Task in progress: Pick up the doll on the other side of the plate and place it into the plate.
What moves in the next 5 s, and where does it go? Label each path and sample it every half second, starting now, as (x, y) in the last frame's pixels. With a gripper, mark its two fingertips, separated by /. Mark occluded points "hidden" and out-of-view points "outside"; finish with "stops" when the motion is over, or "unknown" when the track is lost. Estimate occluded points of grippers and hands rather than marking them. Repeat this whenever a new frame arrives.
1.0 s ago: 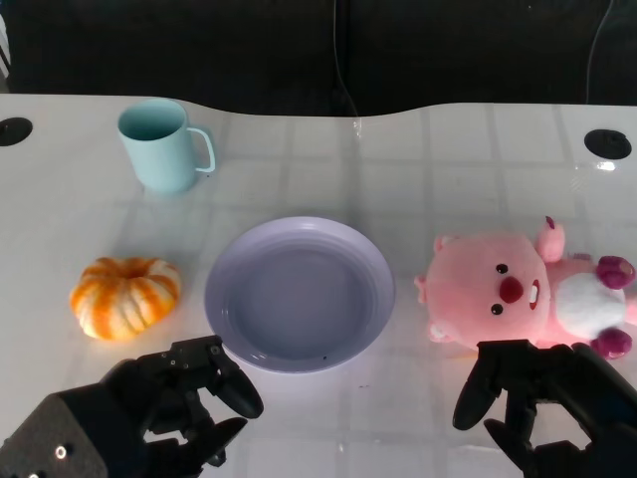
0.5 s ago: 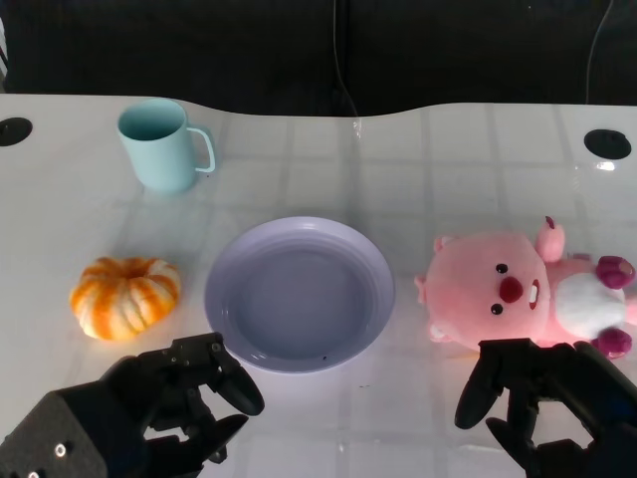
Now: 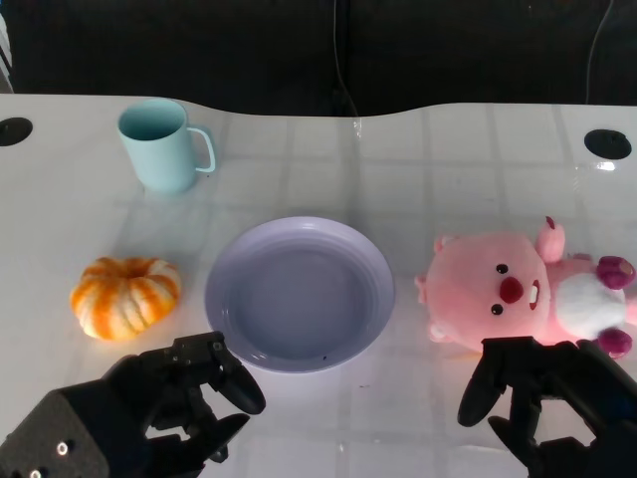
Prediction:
pink plush doll: (533, 297) (533, 297) (533, 297) (533, 297) (534, 291) (535, 281) (535, 271) (530, 269) (521, 270) (517, 276) (511, 282)
left gripper: (248, 417)/(261, 409) (248, 418)/(261, 410) (252, 425)/(265, 417) (255, 432)/(268, 424) (256, 436)/(269, 427) (256, 438)/(269, 429) (255, 439)/(269, 431) (258, 453)/(272, 446) (260, 461)/(274, 456) (257, 458)/(274, 456) (252, 454)/(272, 455)
right gripper: (490, 418)/(464, 422) (502, 373)/(470, 348) (523, 380)/(494, 312) (544, 386)/(519, 277) (554, 370)/(530, 255) (555, 339)/(533, 241) (557, 309)/(535, 228) (547, 302)/(526, 225) (535, 297)/(514, 229) (530, 302)/(511, 241) (526, 309)/(508, 248)

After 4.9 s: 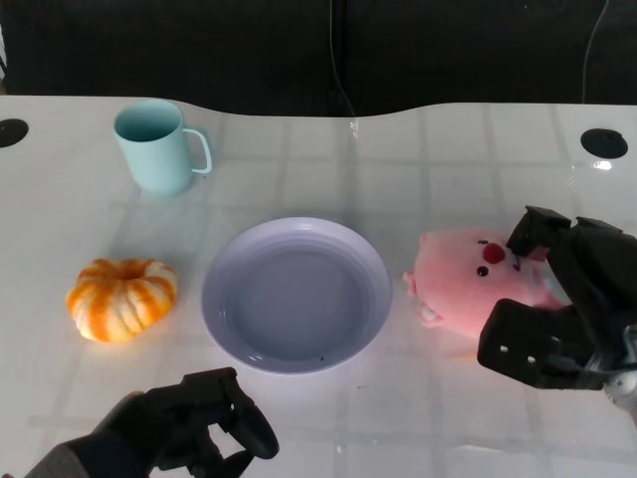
pink plush doll: (516, 283) (495, 278) (488, 262) (420, 263) (353, 263) (304, 285) (310, 286) stops
left gripper: (252, 454)/(273, 455) (251, 454)/(269, 453) (252, 456)/(267, 453) (257, 458)/(272, 454) (262, 460)/(277, 455) (265, 461)/(281, 455) (266, 460)/(283, 453) (268, 458)/(285, 450) (271, 456)/(288, 447) (269, 453)/(286, 444) (264, 451)/(281, 443)
right gripper: (529, 310)/(512, 250) (518, 305)/(495, 239) (518, 294)/(491, 219) (452, 290)/(421, 217) (386, 285)/(352, 214) (338, 294)/(297, 231) (330, 316)/(287, 220) (349, 342)/(305, 220) (409, 348)/(381, 269) (488, 392)/(459, 375) (519, 411)/(492, 420)

